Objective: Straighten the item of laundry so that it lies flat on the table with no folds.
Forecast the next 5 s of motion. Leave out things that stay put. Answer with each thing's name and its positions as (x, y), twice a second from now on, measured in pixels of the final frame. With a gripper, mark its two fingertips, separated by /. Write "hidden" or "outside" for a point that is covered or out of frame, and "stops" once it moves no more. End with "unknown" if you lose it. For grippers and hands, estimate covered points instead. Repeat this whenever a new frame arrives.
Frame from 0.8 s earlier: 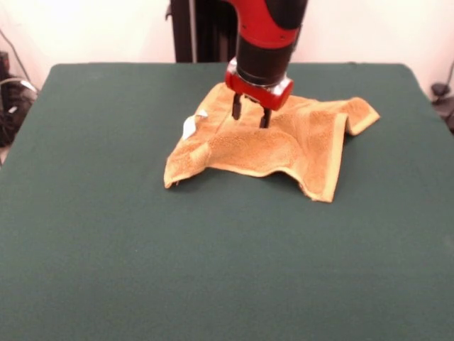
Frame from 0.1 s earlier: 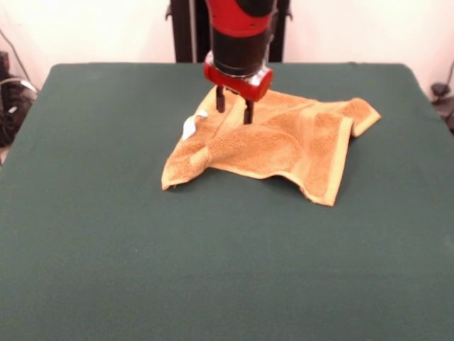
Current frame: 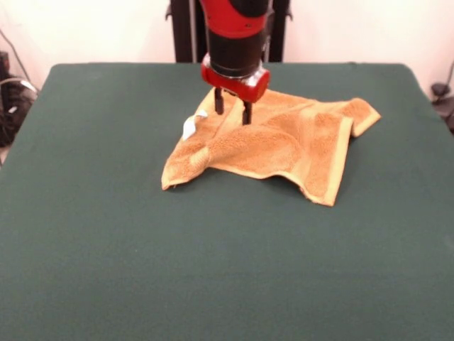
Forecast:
gripper: (246, 124)/(226, 115) (256, 132)/(236, 124) (255, 132)/(236, 124) (255, 127)/(235, 118) (257, 107)/(237, 99) (253, 97)/(233, 89) (249, 123)/(228, 116) (252, 123)/(232, 116) (250, 126)/(230, 118) (248, 123)/(228, 115) (233, 121)/(213, 113)

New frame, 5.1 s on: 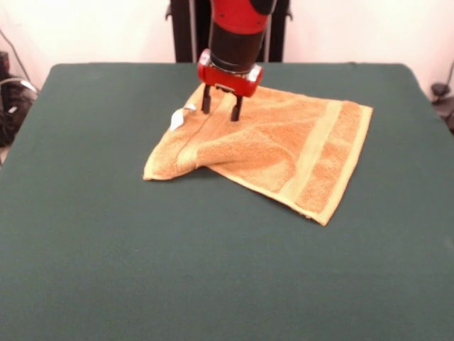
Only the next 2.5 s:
orange towel: (265, 142) (254, 138) stops
gripper: (233, 120)/(212, 113) (221, 114)/(201, 107) (214, 97)/(195, 90) (234, 87)/(214, 80) (236, 88)/(214, 81) (231, 102)/(207, 95)

